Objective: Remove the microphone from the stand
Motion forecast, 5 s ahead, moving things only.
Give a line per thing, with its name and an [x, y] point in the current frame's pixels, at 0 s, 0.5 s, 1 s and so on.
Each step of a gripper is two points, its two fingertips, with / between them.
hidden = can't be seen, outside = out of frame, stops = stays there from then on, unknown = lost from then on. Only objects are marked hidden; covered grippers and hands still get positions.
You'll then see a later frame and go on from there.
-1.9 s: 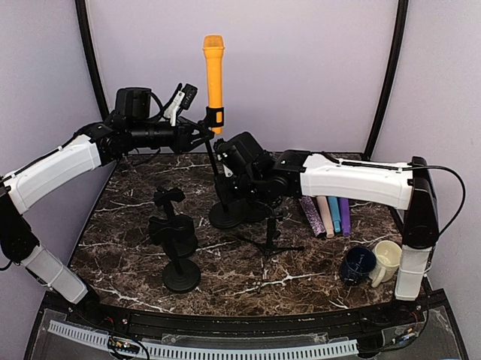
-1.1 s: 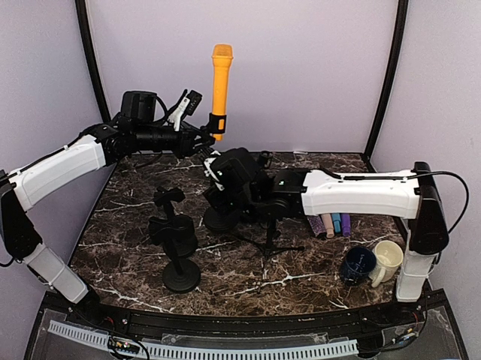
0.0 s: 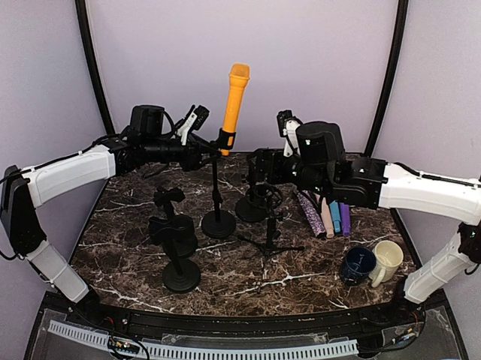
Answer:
orange microphone: [233, 107] [233, 107] [232, 118] [231, 141] [231, 146] [231, 146] [232, 146] [233, 146] [234, 146] [240, 148] [243, 148]
black round-base microphone stand: [218, 197] [218, 197] [218, 202] [219, 210] stops
robot's left gripper: [214, 148]/[220, 154] [212, 138]/[220, 148] [214, 143]/[216, 145] [212, 152]/[216, 158] [213, 151]/[221, 162] [214, 170]/[221, 180] [215, 176]/[220, 183] [217, 179]/[219, 183] [218, 179]/[220, 183] [221, 179]/[223, 184] [222, 179]/[224, 184]
robot's right gripper: [248, 157]/[277, 157] [243, 138]/[274, 142] [224, 111]/[253, 117] [223, 116]/[252, 121] [222, 126]/[249, 129] [226, 128]/[240, 129] [226, 128]/[239, 129] [226, 128]/[240, 129] [229, 130]/[243, 130] [234, 134]/[248, 133] [242, 133]/[255, 133]

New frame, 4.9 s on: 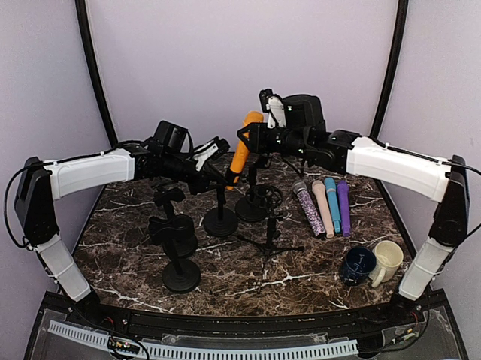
orange microphone: [243, 148] [248, 148] [250, 148] [253, 148] [255, 148] [256, 147] [255, 146] [252, 145] [252, 145] [252, 143] [254, 141]
robot's right gripper: [240, 133]/[253, 133] [248, 132]/[262, 134] [251, 131]/[265, 135] [254, 130]/[267, 134] [256, 129]/[270, 134] [259, 129]/[272, 133] [256, 129]/[270, 131] [250, 130]/[263, 129] [250, 130]/[263, 129] [252, 129]/[264, 128] [254, 128]/[267, 128]

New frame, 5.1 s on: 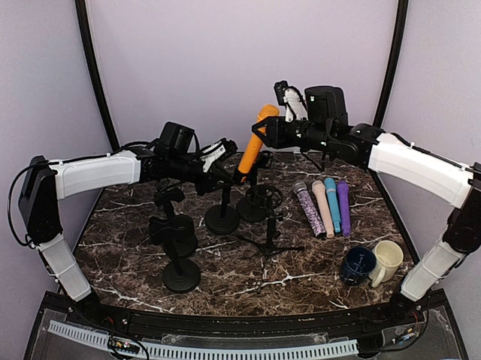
orange microphone: [255, 141] [280, 87] [315, 109] [314, 159] [312, 208] [308, 211] [304, 214] [301, 218] stops
robot's left gripper: [228, 180]/[230, 185] [224, 178]/[226, 183] [218, 179]/[226, 192] [206, 132]/[219, 146] [136, 146]/[154, 149] [129, 152]/[148, 157] [129, 152]/[148, 157] [130, 152]/[149, 157] [130, 154]/[149, 158] [130, 151]/[150, 151] [110, 178]/[128, 172]
robot's right gripper: [255, 127]/[268, 126] [281, 72]/[293, 75] [314, 93]/[328, 97] [318, 147]/[332, 147] [301, 187]/[314, 184] [290, 196]/[302, 194] [285, 206]/[296, 203] [289, 205]/[301, 202] [283, 204]/[302, 199] [304, 176]/[331, 176] [363, 174]/[387, 185]

